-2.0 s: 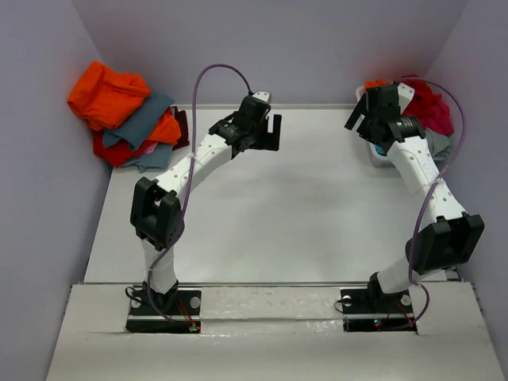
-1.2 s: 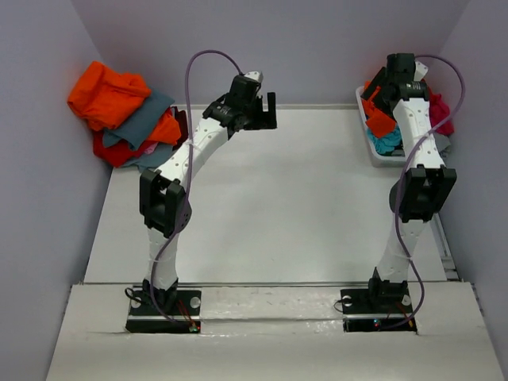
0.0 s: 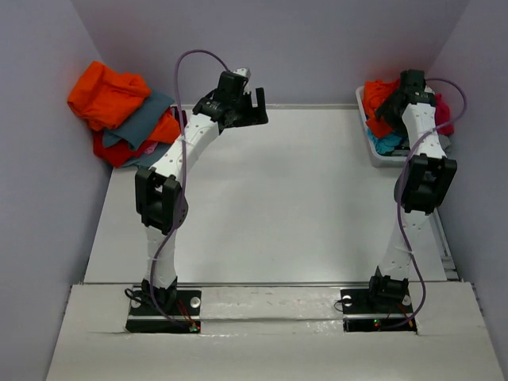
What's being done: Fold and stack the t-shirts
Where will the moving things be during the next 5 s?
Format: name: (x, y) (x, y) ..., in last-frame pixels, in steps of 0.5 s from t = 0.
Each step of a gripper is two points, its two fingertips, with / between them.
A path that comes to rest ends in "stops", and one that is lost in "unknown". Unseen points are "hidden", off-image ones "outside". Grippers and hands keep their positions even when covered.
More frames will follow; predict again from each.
orange t-shirt: (385, 105) (385, 105) (385, 105) (385, 103) (386, 102) (386, 103) (386, 104) (386, 104) (385, 103) (384, 101) (373, 118)
robot's left gripper: (244, 123)/(267, 120) (245, 125)/(268, 122) (245, 128)/(268, 125) (245, 128)/(268, 125) (244, 130)/(267, 127) (245, 131)/(268, 128) (245, 131)/(268, 128) (245, 131)/(268, 128) (245, 131)/(268, 128) (245, 131)/(268, 128) (247, 136)/(270, 133)
robot's right gripper: (382, 120)/(397, 133) (382, 125)/(392, 134) (384, 130)/(384, 130) (386, 125)/(386, 125) (387, 118)/(387, 118) (381, 118)/(387, 123) (377, 114)/(390, 125) (376, 122)/(385, 129) (380, 128)/(380, 128) (378, 122)/(378, 122) (378, 93)/(378, 93)

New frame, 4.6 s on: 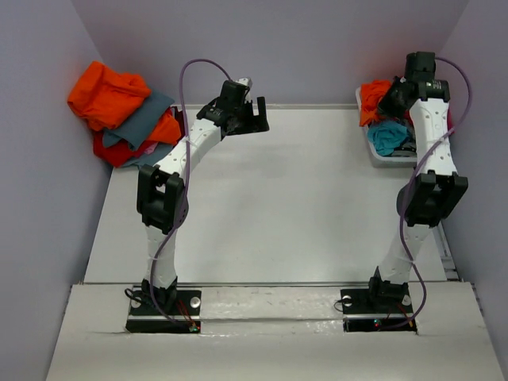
orange t-shirt: (382, 100) (370, 124) (359, 147) (337, 147) (303, 147) (271, 171) (279, 191) (271, 215) stops
robot's left gripper: (245, 131)/(268, 128) (247, 137)/(270, 135) (240, 114)/(267, 112) (230, 83)/(259, 81) (227, 85)/(257, 83) (226, 86)/(255, 83) (226, 94)/(255, 91) (227, 94)/(255, 92) (230, 125)/(257, 122) (229, 165)/(253, 161) (226, 185)/(250, 181)
robot's right gripper: (377, 112)/(377, 112) (382, 95)/(382, 95) (372, 118)/(372, 118) (351, 79)/(351, 79) (287, 96)/(287, 96) (315, 83)/(315, 83) (289, 103)/(289, 103) (283, 117)/(309, 111) (282, 145)/(308, 146) (289, 164)/(314, 169) (286, 177)/(310, 182)

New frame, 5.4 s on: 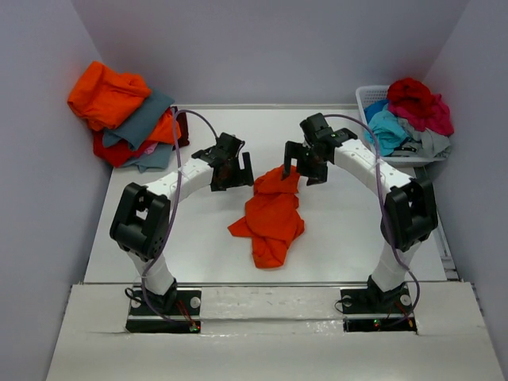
orange t-shirt: (271, 215) (271, 215) (271, 215) (271, 215) (271, 215) (271, 215) (272, 215) (273, 209) (281, 195) (296, 181) (304, 174)
robot's left gripper: (227, 188)/(250, 184) (227, 192)/(251, 188) (228, 197)/(251, 193) (228, 199)/(251, 195) (230, 198)/(253, 195) (231, 197)/(254, 194) (231, 197)/(254, 194) (233, 197)/(256, 194) (234, 196)/(257, 194) (236, 193)/(259, 191) (233, 200)/(254, 200)
robot's right gripper: (282, 179)/(306, 184) (280, 180)/(303, 185) (280, 180)/(303, 184) (278, 182)/(300, 186) (280, 187)/(292, 189) (278, 184)/(286, 185) (282, 186)/(282, 186) (284, 158)/(284, 158) (303, 120)/(303, 120) (334, 105)/(334, 105) (331, 112)/(331, 112)

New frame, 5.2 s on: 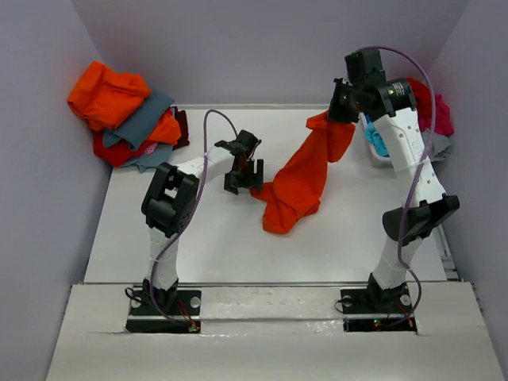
orange t-shirt: (304, 175) (304, 175) (304, 176) (292, 170) (279, 158) (274, 164) (266, 161) (266, 168) stops
robot's left gripper: (239, 193)/(259, 193) (251, 193)/(264, 193) (262, 196)/(262, 196) (248, 162)/(248, 162) (231, 144)/(231, 144) (206, 129)/(206, 129) (185, 121)/(185, 121) (160, 113)/(160, 113) (147, 109)/(147, 109) (136, 104)/(136, 104) (120, 100)/(120, 100)
robot's right gripper: (329, 117)/(329, 117) (329, 119)/(329, 119) (329, 122)/(329, 122) (332, 124)/(332, 124) (342, 123)/(342, 123) (352, 131)/(352, 131) (360, 134)/(360, 134) (368, 137)/(368, 137) (372, 137)/(372, 137) (391, 130)/(391, 130) (383, 123)/(383, 123)

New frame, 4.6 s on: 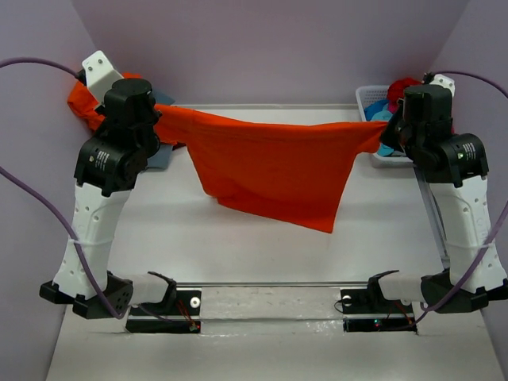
robot's left gripper: (134, 104)/(134, 104) (119, 101)/(119, 101) (154, 101)/(154, 101) (191, 98)/(191, 98) (198, 104)/(200, 103) (205, 119)/(226, 111) (249, 162)/(272, 162) (267, 183)/(288, 189) (301, 204)/(319, 215) (314, 205)/(331, 217) (310, 211)/(326, 222)
robot's right gripper: (391, 128)/(391, 128) (384, 122)/(384, 122) (362, 128)/(362, 128) (336, 114)/(336, 114) (342, 110)/(342, 110) (340, 120)/(340, 120) (329, 121)/(347, 129) (324, 130)/(340, 137) (322, 145)/(338, 151) (322, 148)/(338, 154) (318, 143)/(333, 150)

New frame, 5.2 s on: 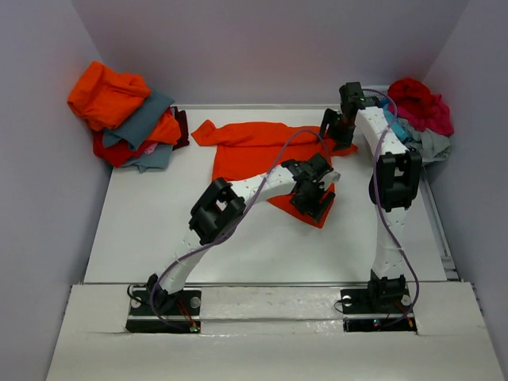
orange t-shirt: (275, 165) (272, 167) (268, 171) (260, 193) (256, 199) (256, 199) (257, 199) (264, 198) (271, 198) (278, 199) (284, 199)
robot's left gripper: (304, 213)/(318, 223) (295, 226)/(295, 226) (277, 234)/(277, 234) (238, 262)/(238, 262) (226, 270)/(226, 270) (227, 269)/(227, 269) (228, 268)/(228, 268) (227, 269)/(227, 269) (226, 269)/(226, 269) (220, 262)/(220, 262) (214, 255)/(214, 255)
robot's right gripper: (317, 143)/(332, 150) (316, 143)/(332, 150) (318, 145)/(335, 152) (314, 146)/(330, 152) (278, 155)/(294, 159) (270, 160)/(280, 163) (277, 161)/(277, 161) (303, 153)/(303, 153) (326, 150)/(326, 150) (348, 160)/(348, 160) (356, 168)/(356, 168)

